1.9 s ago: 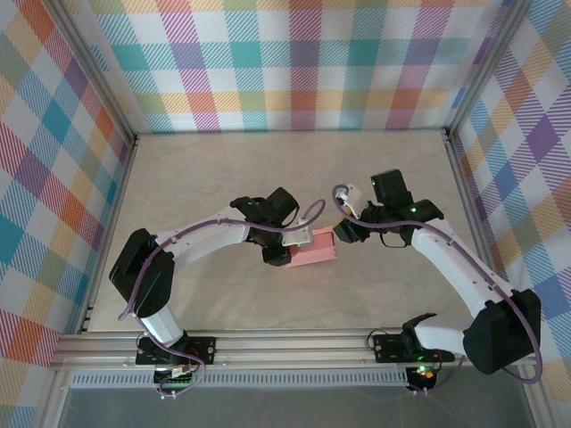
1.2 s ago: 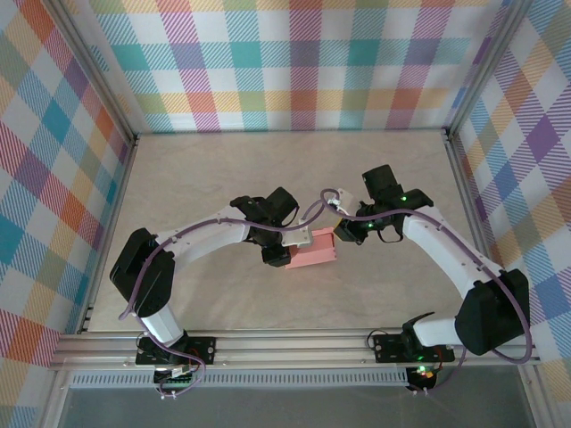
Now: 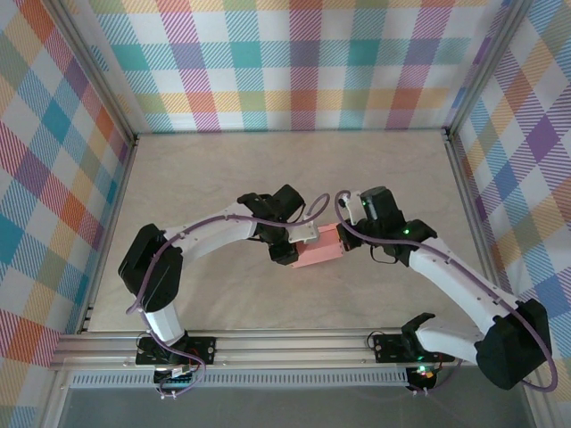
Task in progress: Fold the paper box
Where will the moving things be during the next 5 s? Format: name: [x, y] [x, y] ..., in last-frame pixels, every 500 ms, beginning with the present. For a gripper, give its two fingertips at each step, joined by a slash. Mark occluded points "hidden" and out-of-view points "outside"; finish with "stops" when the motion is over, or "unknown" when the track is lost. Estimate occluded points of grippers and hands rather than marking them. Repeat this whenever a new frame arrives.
robot's left gripper: [288, 247]/[291, 257] [291, 246]/[295, 257] [293, 248]/[297, 259] [294, 249]/[298, 260] [292, 245]/[298, 260] [289, 235]/[301, 260] [275, 224]/[300, 246] [282, 229]/[294, 237] [290, 235]/[296, 240] [291, 235]/[295, 237] [287, 232]/[294, 237]
robot's right gripper: [340, 227]/[340, 227] [343, 225]/[343, 225] [346, 231]/[346, 231] [347, 236]/[348, 236] stops

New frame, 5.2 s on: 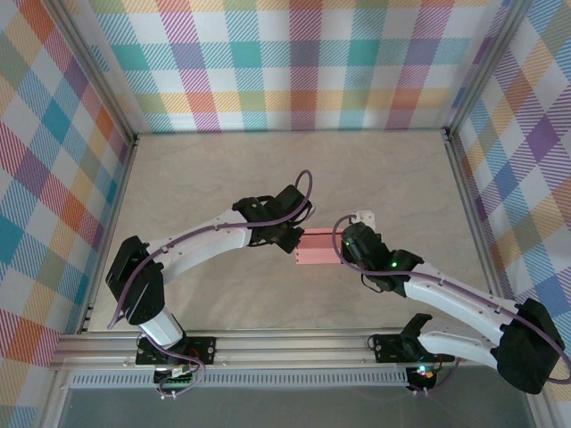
robot's left gripper: [289, 233]/[292, 236] [294, 236]/[294, 236] [297, 237]/[297, 237] [298, 236]/[298, 236] [294, 240]/[294, 240] [293, 240]/[293, 240] [293, 240]/[293, 240] [294, 241]/[294, 241] [285, 242]/[296, 244] [280, 243]/[306, 251] [287, 232]/[301, 231]
robot's right gripper: [351, 238]/[352, 238] [351, 238]/[351, 238] [350, 238]/[350, 238] [350, 238]/[350, 238] [348, 238]/[348, 238] [342, 240]/[349, 239] [335, 239]/[360, 235] [338, 225]/[361, 228] [335, 229]/[357, 234] stops

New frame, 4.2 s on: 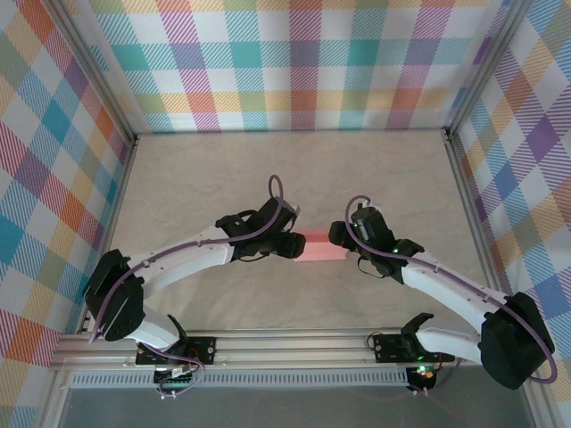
robot's left gripper: [284, 240]/[300, 244] [276, 233]/[304, 235] [290, 234]/[301, 233] [294, 232]/[298, 231] [291, 232]/[296, 232] [291, 233]/[295, 232] [289, 233]/[294, 232] [289, 233]/[293, 233] [289, 233]/[292, 233] [289, 234]/[292, 233] [279, 239]/[291, 237]
robot's right gripper: [335, 229]/[357, 234] [335, 230]/[356, 235] [334, 233]/[355, 238] [331, 232]/[350, 238] [338, 231]/[346, 236] [343, 236]/[343, 237] [341, 231]/[348, 237] [345, 239]/[345, 239] [341, 234]/[350, 242] [342, 239]/[344, 241] [341, 239]/[344, 241]

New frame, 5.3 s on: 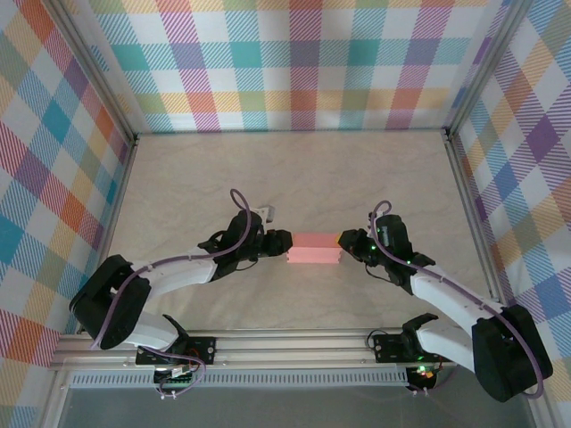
pink paper box: [315, 248] [317, 248] [317, 248] [317, 248] [317, 248] [315, 241] [303, 225] [294, 217] stops
robot's left gripper: [283, 240]/[290, 239] [278, 232]/[296, 233] [288, 206]/[306, 231] [303, 225]/[306, 248] [304, 236]/[305, 249] [304, 235]/[305, 246] [285, 212]/[287, 223] [282, 205]/[287, 224] [272, 203]/[286, 232] [187, 202]/[220, 208] [175, 214]/[206, 212]
robot's right gripper: [340, 238]/[342, 241] [337, 228]/[352, 238] [346, 225]/[367, 232] [348, 230]/[370, 236] [347, 232]/[368, 238] [347, 232]/[367, 238] [345, 231]/[365, 237] [345, 232]/[365, 239] [347, 230]/[369, 237] [364, 208]/[395, 211] [378, 210]/[408, 211]

